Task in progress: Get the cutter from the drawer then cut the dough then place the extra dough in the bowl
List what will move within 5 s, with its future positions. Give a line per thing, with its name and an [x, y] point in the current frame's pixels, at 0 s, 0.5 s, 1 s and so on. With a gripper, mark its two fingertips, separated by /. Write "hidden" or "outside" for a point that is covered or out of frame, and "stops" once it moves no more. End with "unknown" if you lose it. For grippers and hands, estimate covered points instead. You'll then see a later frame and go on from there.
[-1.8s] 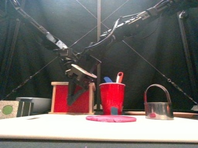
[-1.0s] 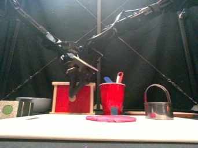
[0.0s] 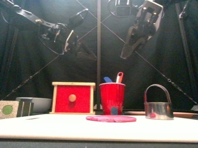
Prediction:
round metal cutter with handle: [159, 106] [159, 106] [159, 106] [159, 106] [148, 98] [123, 91] [113, 98] [111, 101] [112, 98] [112, 96] [112, 98]
left gripper: [97, 59]/[96, 60] [93, 49]/[91, 52] [90, 51]/[89, 54] [87, 54]/[86, 57] [83, 59]/[82, 63] [77, 67]/[75, 70] [71, 72]/[69, 76] stops
right gripper: [124, 59]/[121, 57] [148, 64]/[144, 63] [156, 79]/[150, 80] [160, 92]/[153, 93] [144, 85]/[142, 85] [121, 78]/[120, 77] [110, 84]/[109, 83] [108, 87]/[108, 86] [109, 85]/[109, 84] [110, 82]/[110, 82] [109, 85]/[108, 84]

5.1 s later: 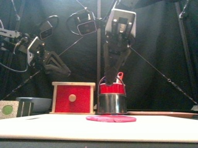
left gripper: [71, 72]/[69, 76] [71, 72]/[69, 76] [73, 66]/[71, 70] [82, 53]/[80, 58] [97, 52]/[96, 60] [97, 61]/[95, 70] [97, 68]/[95, 77] [100, 78]/[98, 85] [105, 87]/[102, 93] [105, 89]/[102, 94] [105, 91]/[103, 95]
right gripper: [109, 85]/[108, 84] [108, 81]/[106, 85] [112, 51]/[106, 73] [118, 42]/[113, 57] [122, 54]/[118, 65] [121, 72]/[119, 78] [119, 80]/[118, 84] [118, 86]/[116, 88] [117, 89]/[116, 91] [118, 91]/[116, 93] [118, 93]/[117, 94]

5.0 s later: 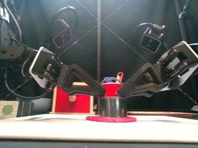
round metal cutter with handle: [112, 102] [112, 103] [112, 104] [112, 105] [112, 105] [112, 105] [112, 105] [111, 105] [110, 105] [110, 105] [111, 104]
left gripper: [105, 91]/[103, 95] [105, 92]/[103, 96] [105, 94]/[103, 98] [105, 96]/[103, 99] [105, 97]/[103, 99] [105, 97]/[103, 100] [105, 97]/[103, 100] [106, 98]/[104, 100] [107, 97]/[104, 100] [105, 96]/[102, 100] [103, 95]/[100, 99]
right gripper: [118, 93]/[117, 94] [118, 94]/[116, 95] [117, 96]/[116, 97] [117, 97]/[116, 98] [117, 97]/[116, 99] [117, 98]/[116, 99] [117, 98]/[115, 99] [115, 98]/[114, 99] [113, 97]/[112, 99] [113, 96]/[112, 98] [113, 95]/[112, 97]

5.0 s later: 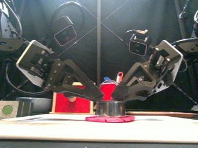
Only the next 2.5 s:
round metal cutter with handle: [111, 104] [104, 103] [99, 103] stops
flat pink dough: [110, 119] [103, 117] [97, 117] stops
left gripper: [103, 95]/[100, 99] [100, 92]/[97, 96] [96, 91]/[93, 95] [89, 97]/[87, 101] [85, 105]/[83, 108] [85, 111]/[83, 114]
right gripper: [113, 95]/[112, 97] [117, 91]/[114, 98] [118, 87]/[115, 97] [113, 85]/[110, 88] [105, 82]/[103, 83] [99, 82]/[97, 84]

